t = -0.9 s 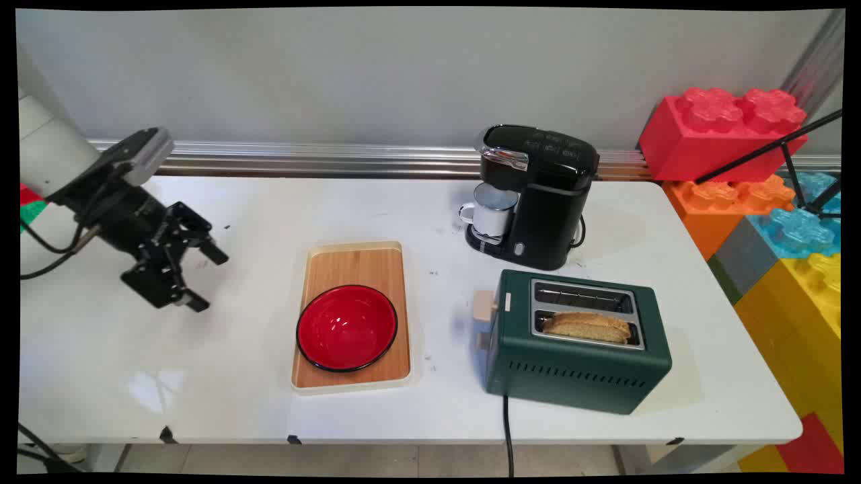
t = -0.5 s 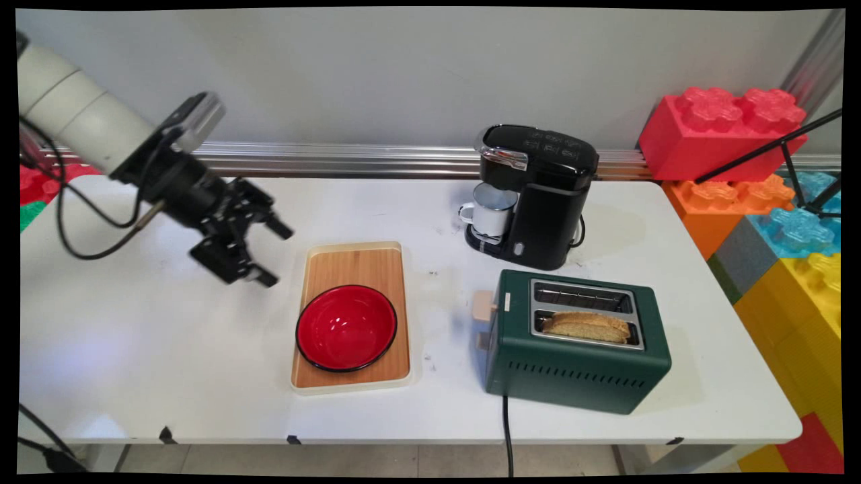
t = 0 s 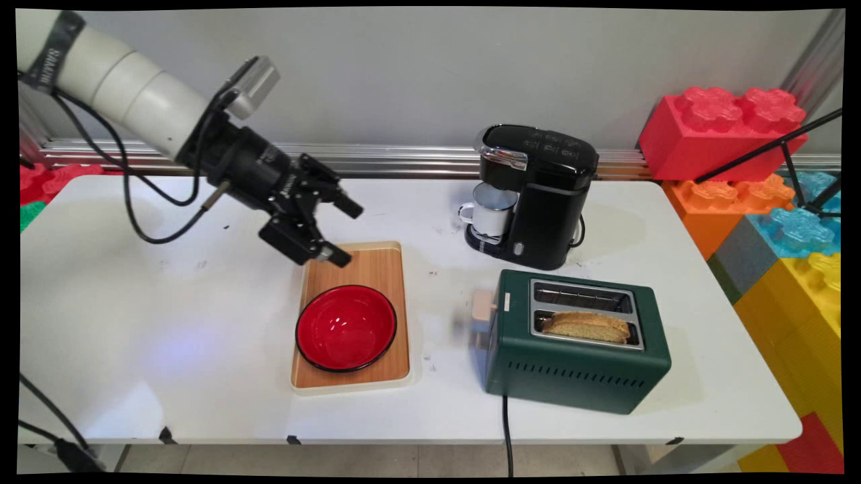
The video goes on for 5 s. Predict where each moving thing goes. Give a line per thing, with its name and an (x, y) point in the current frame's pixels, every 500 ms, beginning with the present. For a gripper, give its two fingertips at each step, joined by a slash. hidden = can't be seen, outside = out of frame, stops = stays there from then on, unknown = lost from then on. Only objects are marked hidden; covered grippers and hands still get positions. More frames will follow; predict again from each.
beige toaster lever: (482, 307) (482, 307) (482, 307) (482, 307) (482, 307) (482, 307) (482, 307) (482, 309) (480, 315) (480, 322) (479, 327)
black robot gripper: (359, 214)/(347, 262) (408, 211)/(396, 263) (423, 231)/(414, 261) (436, 252)/(431, 260) (459, 264)/(453, 272) (477, 279)/(472, 287) (484, 290)/(479, 298) (488, 297)/(482, 305) (488, 303)/(483, 312) (487, 312)/(481, 320) (486, 316)/(480, 324)

